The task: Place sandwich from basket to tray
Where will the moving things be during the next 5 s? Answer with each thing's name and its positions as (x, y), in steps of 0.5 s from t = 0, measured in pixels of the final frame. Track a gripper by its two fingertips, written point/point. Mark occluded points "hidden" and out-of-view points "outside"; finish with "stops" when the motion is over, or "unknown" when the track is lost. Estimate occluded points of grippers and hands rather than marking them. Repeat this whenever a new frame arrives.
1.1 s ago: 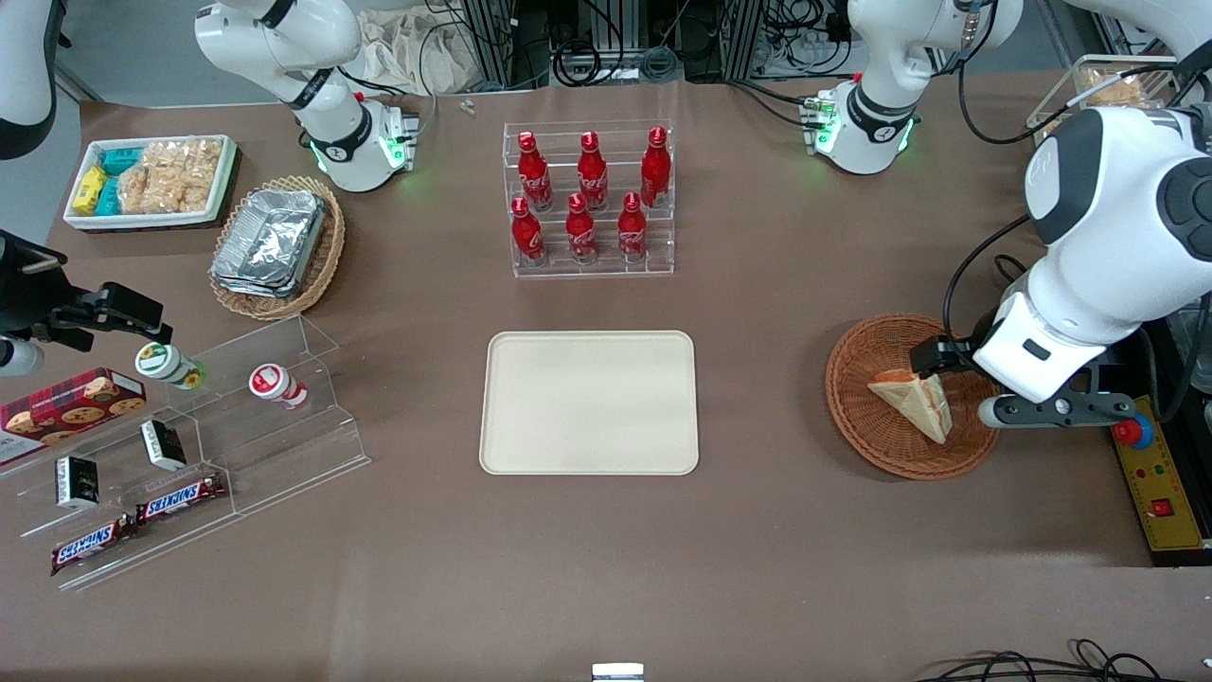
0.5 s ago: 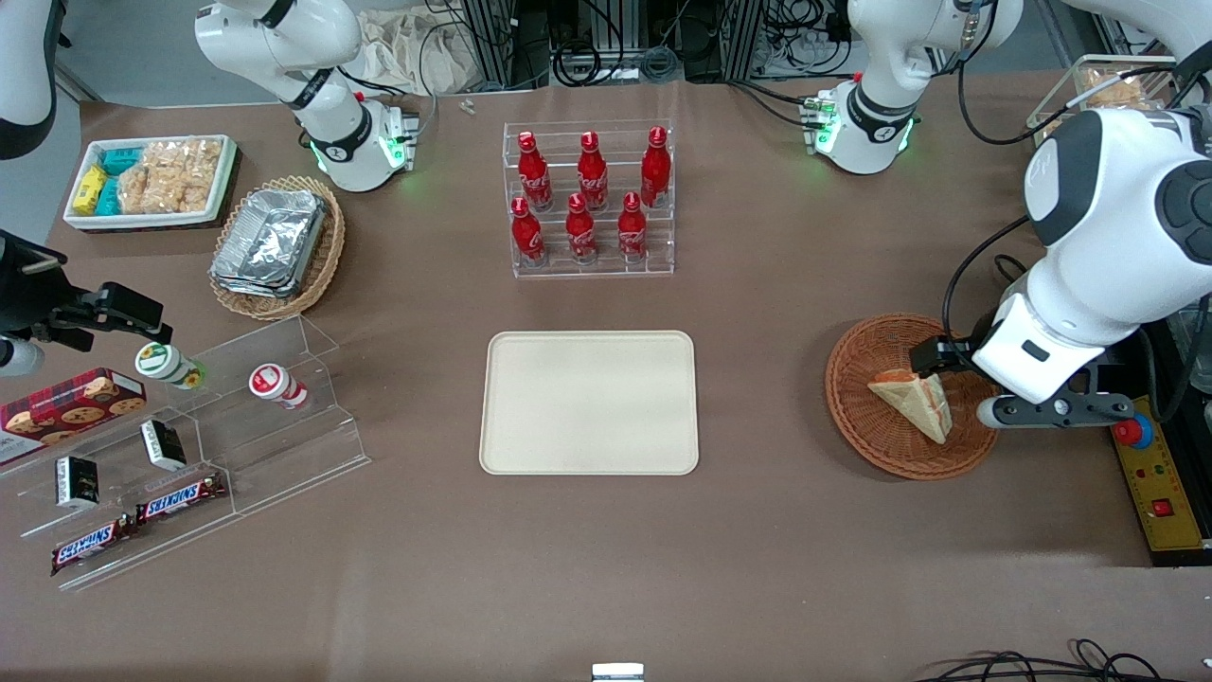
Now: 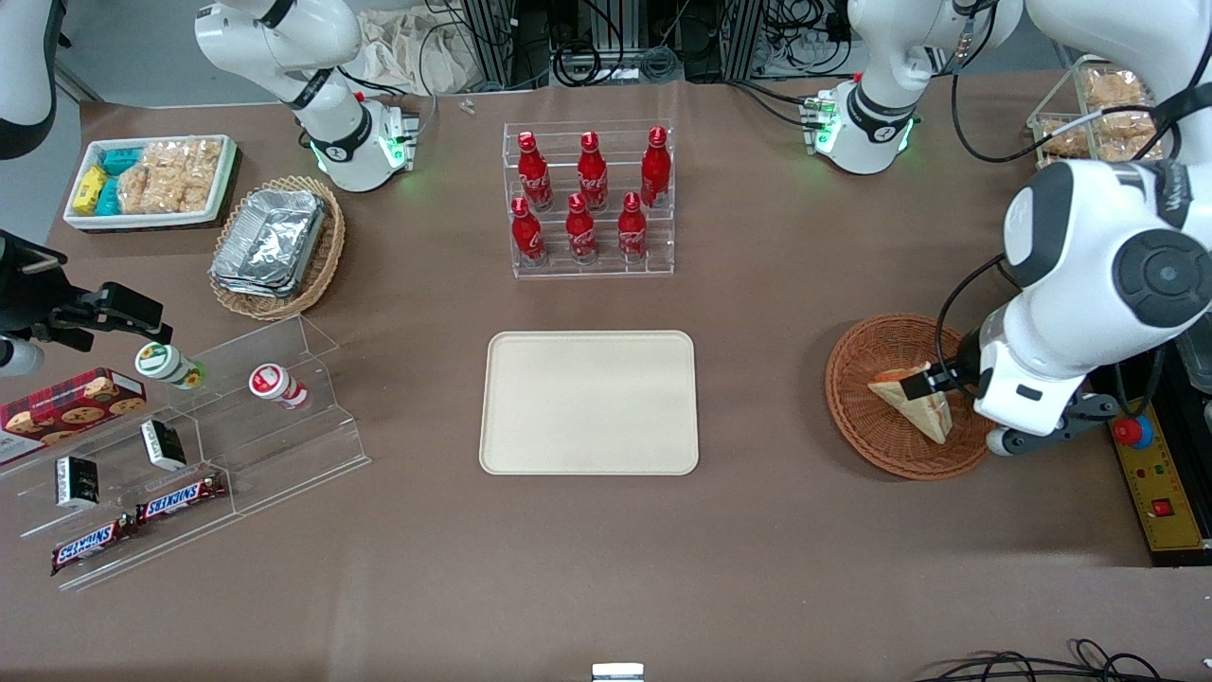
wrapped triangular sandwich: (917, 402) (917, 402) (917, 402) (917, 402) (917, 402) (917, 402) (917, 402) (920, 402) (927, 396) (904, 388) (756, 366)
gripper: (917, 399)/(978, 374) (911, 415)/(961, 382) (915, 421)/(958, 386) (923, 422)/(957, 383) (918, 419)/(947, 380) (910, 413)/(939, 375) (905, 410)/(929, 381) (914, 403)/(921, 394) (945, 399)/(953, 393) (897, 378)/(909, 375) (746, 339)/(757, 339)

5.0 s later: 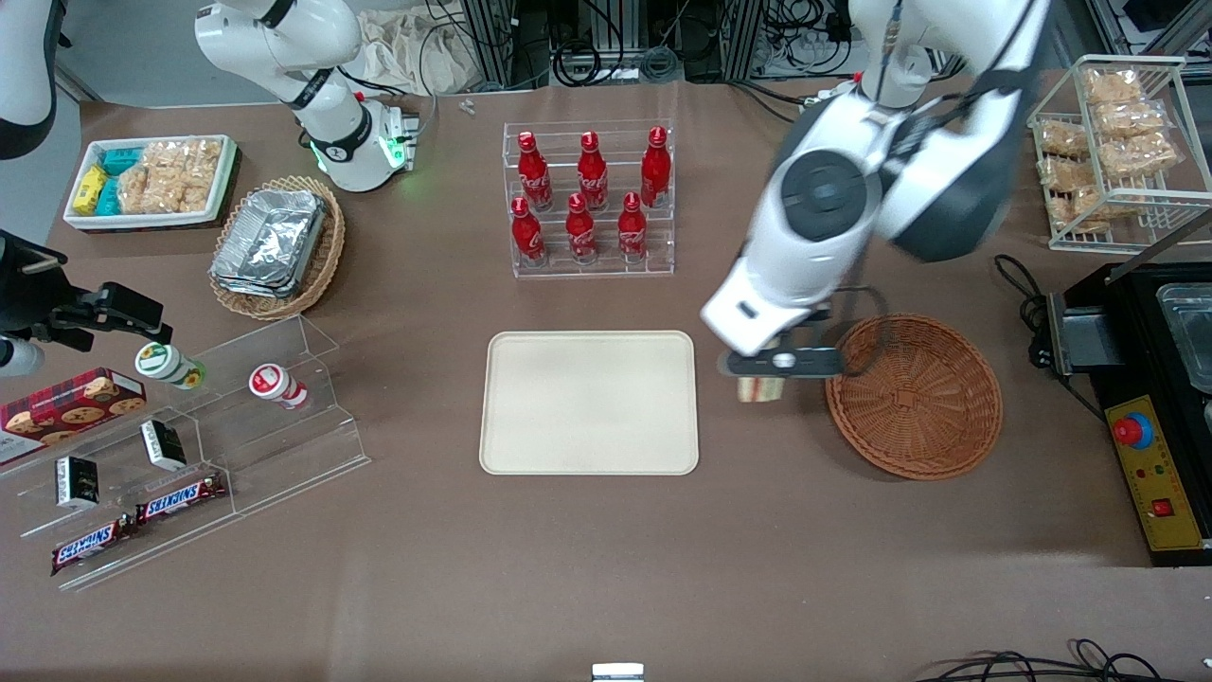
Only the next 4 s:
wrapped triangular sandwich: (761, 364) (686, 397) (658, 418) (665, 430) stops
gripper: (755, 338)/(767, 338) (660, 384)/(669, 385) (650, 409)/(659, 410) (664, 422)/(674, 423) (654, 423)/(674, 424) (640, 427)/(691, 429) (695, 425)/(754, 422) (803, 390)/(869, 382) (936, 342)/(1010, 336)

